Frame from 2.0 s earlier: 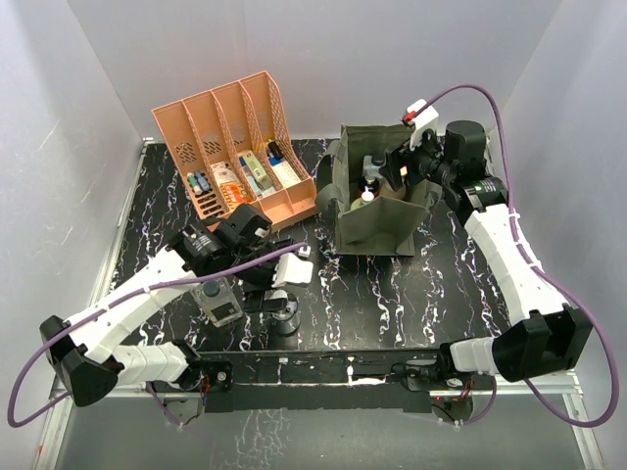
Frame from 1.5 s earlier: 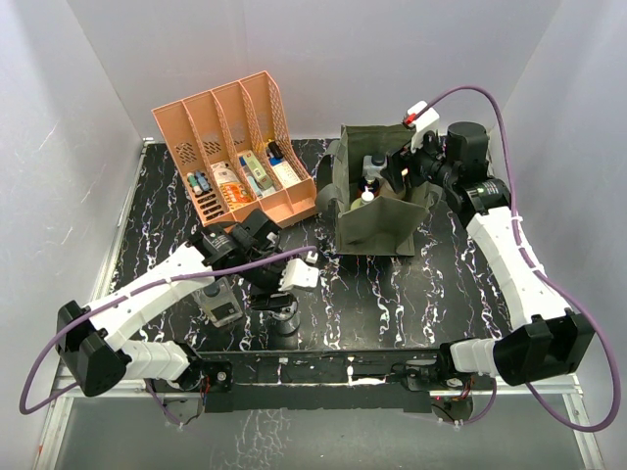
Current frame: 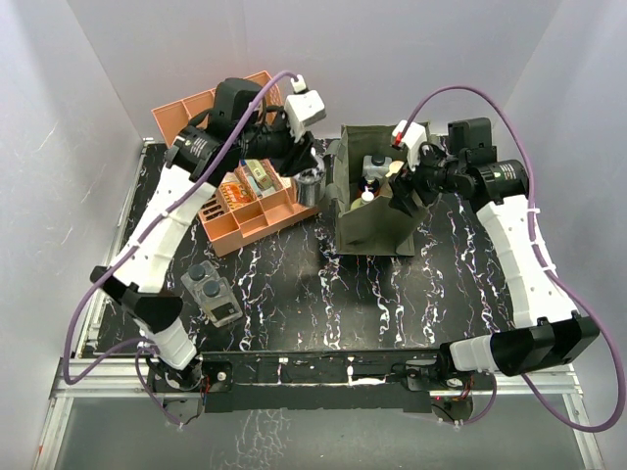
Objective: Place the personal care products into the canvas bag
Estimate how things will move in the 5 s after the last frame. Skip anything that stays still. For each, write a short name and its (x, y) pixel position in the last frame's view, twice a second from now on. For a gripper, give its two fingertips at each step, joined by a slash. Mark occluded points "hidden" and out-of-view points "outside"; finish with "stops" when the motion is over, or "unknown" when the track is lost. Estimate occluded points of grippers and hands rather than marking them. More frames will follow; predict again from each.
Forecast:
shiny silver bottle: (310, 182) (328, 167) (359, 168) (387, 182) (393, 197) hidden hidden hidden hidden hidden hidden
left gripper: (307, 173)/(316, 162) (329, 154)/(338, 142) (363, 153)/(371, 141) (391, 166)/(398, 155) (395, 184)/(403, 174) (395, 203)/(403, 193) (394, 204)/(403, 194) (393, 208)/(402, 198) (393, 210)/(402, 201) (393, 210)/(402, 200) (392, 209)/(403, 193)
right gripper: (393, 204)/(410, 214) (395, 209)/(410, 219) (398, 217)/(411, 225) (402, 228)/(415, 237) (403, 233)/(416, 243) (400, 230)/(414, 240) (397, 218)/(412, 228) (396, 206)/(412, 217) (397, 202)/(413, 214) (399, 201)/(416, 214) (402, 199)/(419, 213)

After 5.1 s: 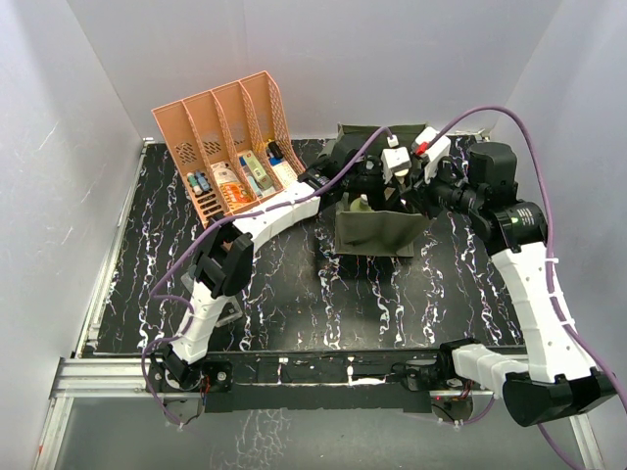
clear bottle with yellow label: (202, 287) (202, 287) (202, 287) (202, 287) (202, 287) (202, 287) (202, 287) (202, 287) (202, 287) (201, 283) (209, 247)
left gripper: (392, 209)/(404, 192) (360, 197)/(373, 176) (273, 223)/(301, 204) (217, 258)/(245, 229) (201, 278)/(231, 245) (196, 276)/(224, 239) (198, 279)/(226, 243) (199, 283)/(225, 250) (199, 285)/(222, 254) (198, 282)/(217, 259) (196, 249)/(211, 231)
right gripper: (403, 199)/(419, 213) (400, 197)/(417, 215) (390, 201)/(406, 219) (382, 203)/(400, 219) (376, 206)/(396, 221) (375, 207)/(395, 222) stops

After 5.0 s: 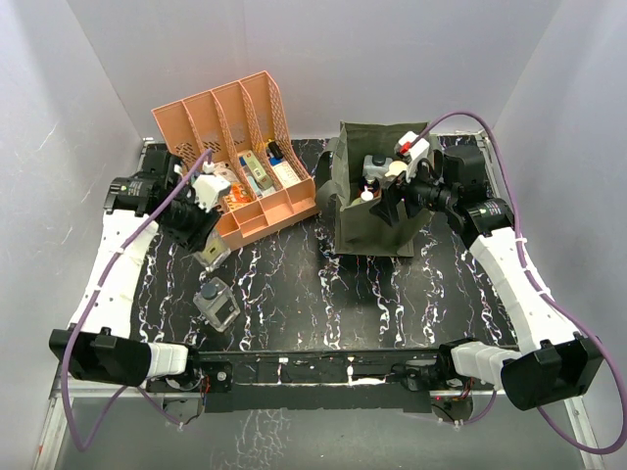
clear bottle with yellow label: (209, 247) (234, 166) (297, 140) (338, 134) (381, 180) (388, 193) (390, 195) (392, 199) (394, 205) (395, 210) (397, 218)
left gripper: (196, 249)/(211, 231) (214, 175)/(226, 156) (279, 144)/(289, 128) (325, 135)/(335, 122) (371, 177)/(381, 166) (380, 190)/(389, 180) (383, 192)/(392, 182) (385, 196)/(394, 186) (386, 203)/(396, 193) (387, 210)/(397, 200) (388, 218)/(399, 208)
right gripper: (371, 210)/(392, 225) (379, 214)/(399, 228) (391, 212)/(408, 225) (396, 220)/(410, 230) (401, 238)/(415, 248) (402, 240)/(416, 251) (402, 233)/(416, 243) (400, 223)/(414, 234) (399, 222)/(414, 232) (399, 221)/(413, 231) (402, 207)/(421, 224)

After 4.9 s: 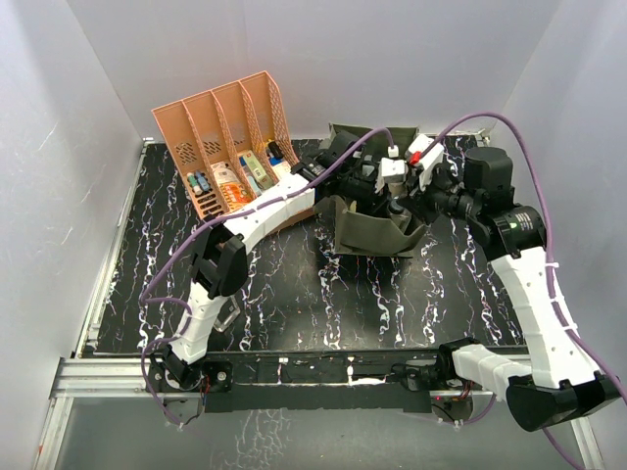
right gripper: (402, 205)/(420, 221) (402, 222)/(423, 243) (399, 238)/(423, 259) (394, 240)/(415, 259) (395, 232)/(412, 242) (397, 213)/(415, 225) (395, 216)/(414, 227) (394, 219)/(412, 230) (392, 224)/(412, 236) (388, 231)/(414, 249) (384, 236)/(408, 248)

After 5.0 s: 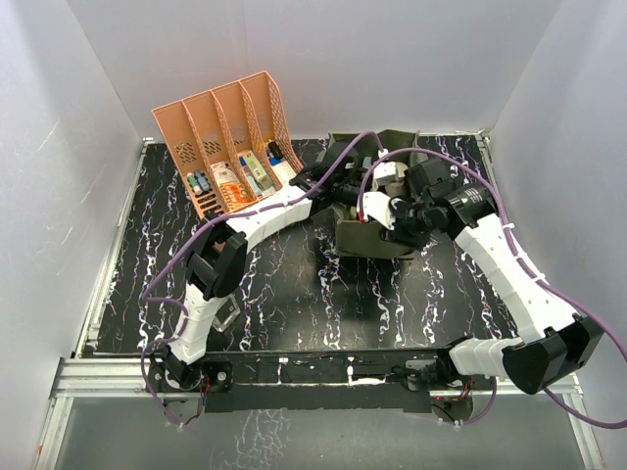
left gripper: (389, 222)/(400, 212) (389, 222)/(400, 212) (389, 222)/(400, 212) (389, 222)/(400, 213) (391, 223)/(401, 213) (395, 228)/(405, 217) (398, 231)/(407, 219) stops
right gripper: (384, 236)/(408, 248) (386, 235)/(402, 238) (384, 220)/(398, 222) (390, 212)/(405, 221) (411, 201)/(418, 198) (416, 198)/(422, 192) (412, 201)/(421, 195) (423, 234)/(446, 259) (419, 235)/(443, 261) (420, 237)/(436, 254) (425, 236)/(437, 246)

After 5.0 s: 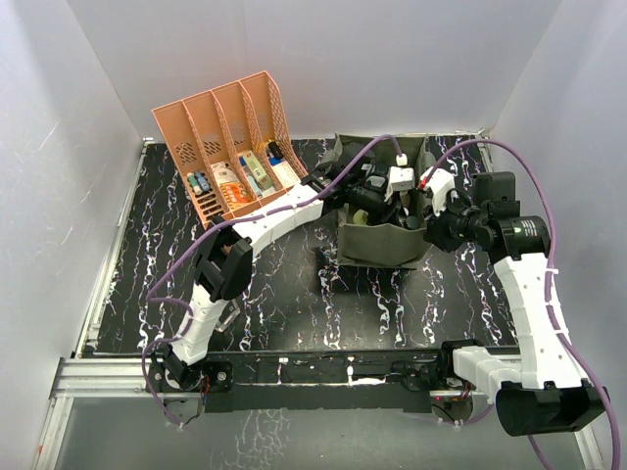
left gripper: (402, 230)/(411, 219) (399, 230)/(410, 219) (397, 229)/(409, 219) (398, 233)/(410, 223) (400, 235)/(412, 225) (401, 235)/(412, 225) (396, 235)/(414, 221) (393, 229)/(411, 211) (372, 223)/(384, 193) (268, 255)/(292, 224) (214, 290)/(242, 257)
right gripper: (425, 236)/(437, 246) (425, 229)/(435, 237) (427, 220)/(437, 228) (429, 223)/(439, 231) (432, 226)/(442, 235) (433, 228)/(443, 237) (433, 228)/(443, 238) (432, 230)/(443, 240) (432, 228)/(443, 240) (429, 229)/(443, 244) (427, 230)/(443, 248)

